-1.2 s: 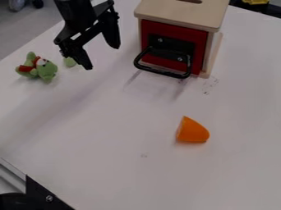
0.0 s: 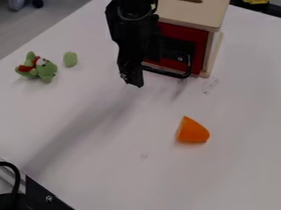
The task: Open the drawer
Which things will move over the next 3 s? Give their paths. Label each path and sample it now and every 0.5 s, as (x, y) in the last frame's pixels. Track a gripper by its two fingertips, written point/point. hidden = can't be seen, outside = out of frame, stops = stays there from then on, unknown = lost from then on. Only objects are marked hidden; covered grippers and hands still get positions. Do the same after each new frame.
red drawer with black handle: (172, 47) (172, 47) (172, 47) (172, 47) (170, 51) (168, 56) (166, 61)
black robot gripper: (140, 86)/(155, 61) (150, 85)/(161, 64) (159, 83)/(167, 67) (169, 82)/(173, 71) (170, 86)/(173, 76) (168, 94)/(171, 84) (166, 104)/(169, 93)

